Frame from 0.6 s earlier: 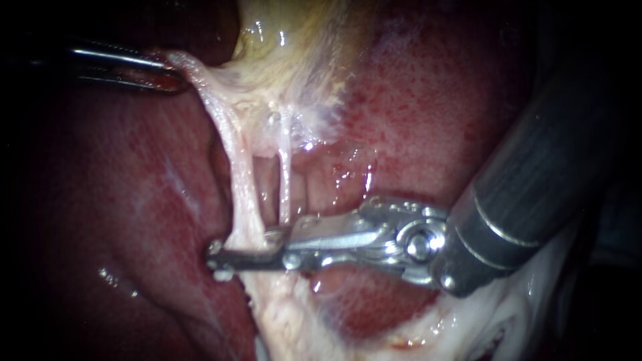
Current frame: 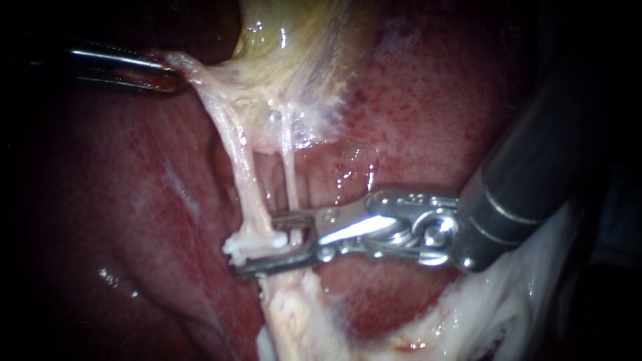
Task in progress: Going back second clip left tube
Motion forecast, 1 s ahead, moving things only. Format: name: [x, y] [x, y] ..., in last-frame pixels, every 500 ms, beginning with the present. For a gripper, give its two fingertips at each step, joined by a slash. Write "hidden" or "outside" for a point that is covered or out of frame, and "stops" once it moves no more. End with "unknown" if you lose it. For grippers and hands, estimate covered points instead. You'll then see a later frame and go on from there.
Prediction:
right gripper: [241, 224]/[234, 272] [301, 214]/[305, 278] [384, 170]/[385, 239]

